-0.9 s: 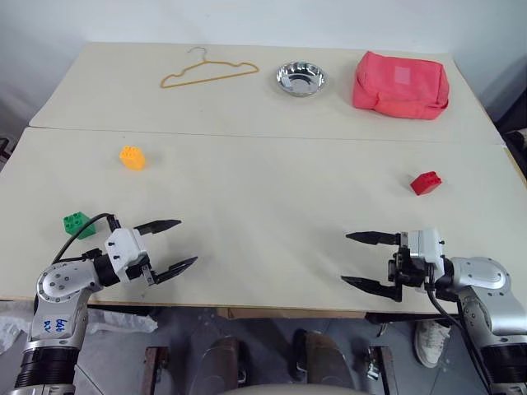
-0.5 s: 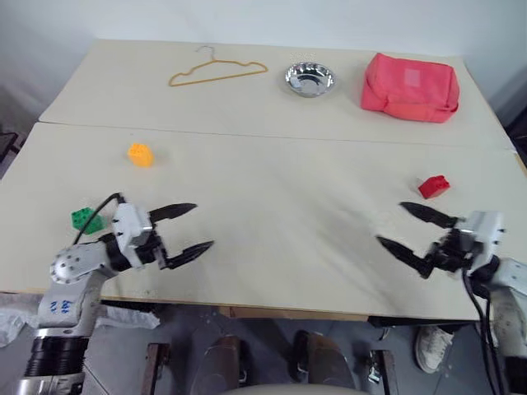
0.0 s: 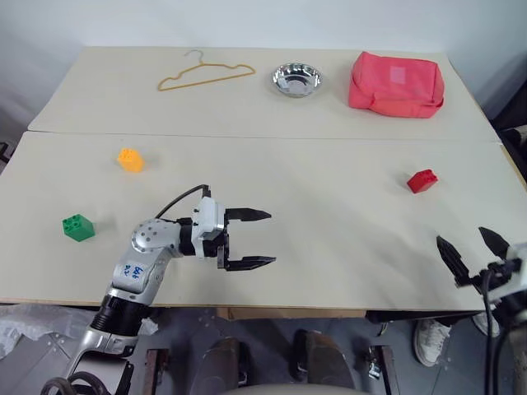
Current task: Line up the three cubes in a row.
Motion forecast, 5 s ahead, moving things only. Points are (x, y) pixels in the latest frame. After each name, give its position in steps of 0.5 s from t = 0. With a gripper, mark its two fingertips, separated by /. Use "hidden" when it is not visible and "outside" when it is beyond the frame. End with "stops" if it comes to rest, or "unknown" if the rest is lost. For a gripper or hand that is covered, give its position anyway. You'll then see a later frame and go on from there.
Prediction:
red cube: (422, 181) (424, 182) (426, 184) (381, 182) (302, 205) (298, 206) (299, 206) stops
green cube: (78, 227) (80, 226) (82, 224) (74, 230) (77, 227) (74, 230) (76, 228) (78, 226) (77, 226) (78, 226) (170, 205)
left gripper: (272, 216)/(277, 259) (268, 211)/(275, 253) (264, 207)/(274, 248) (249, 208)/(261, 248) (236, 222)/(247, 258) (221, 222)/(236, 257) (144, 240)/(170, 254) (66, 258)/(105, 252) (51, 234)/(84, 224) (65, 228)/(90, 219) (167, 199)/(183, 212)
right gripper: (478, 227)/(437, 235) (454, 208)/(426, 215) (430, 188)/(415, 196) (376, 174)/(366, 192) (297, 197)/(294, 216) (286, 187)/(289, 221) (295, 196)/(296, 233) (304, 205)/(303, 246) (296, 214)/(296, 258) (292, 215)/(291, 259) (329, 208)/(320, 248)

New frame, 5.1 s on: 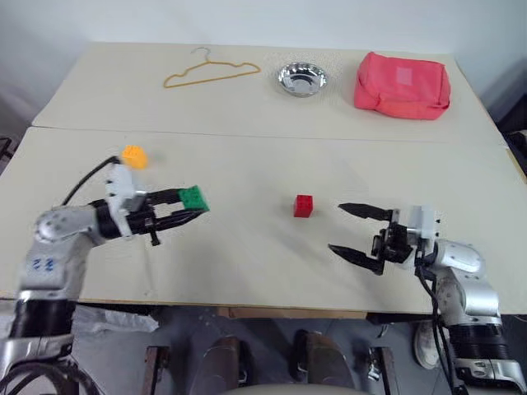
green cube: (194, 200) (252, 202) (264, 203) (255, 202) (262, 202) (261, 203) (257, 203) (259, 203) (259, 202) (259, 202) (252, 203)
yellow cube: (134, 156) (135, 156) (139, 153) (128, 158) (138, 154) (136, 155) (134, 156) (165, 168) (212, 208) (222, 207) (214, 209)
left gripper: (192, 192)/(206, 210) (253, 194)/(258, 212) (264, 194)/(269, 212) (199, 188)/(213, 222) (106, 222)/(139, 231) (98, 183)/(131, 185) (131, 151)/(153, 155) (159, 168)/(171, 176) (210, 202)/(212, 219) (220, 201)/(221, 217) (183, 188)/(189, 221)
right gripper: (338, 206)/(328, 245) (365, 208)/(346, 247) (356, 213)/(337, 252) (329, 196)/(315, 235) (318, 183)/(302, 224) (316, 184)/(300, 224) (323, 192)/(305, 231) (336, 200)/(315, 237) (345, 202)/(325, 239) (346, 213)/(326, 250) (349, 205)/(339, 244)

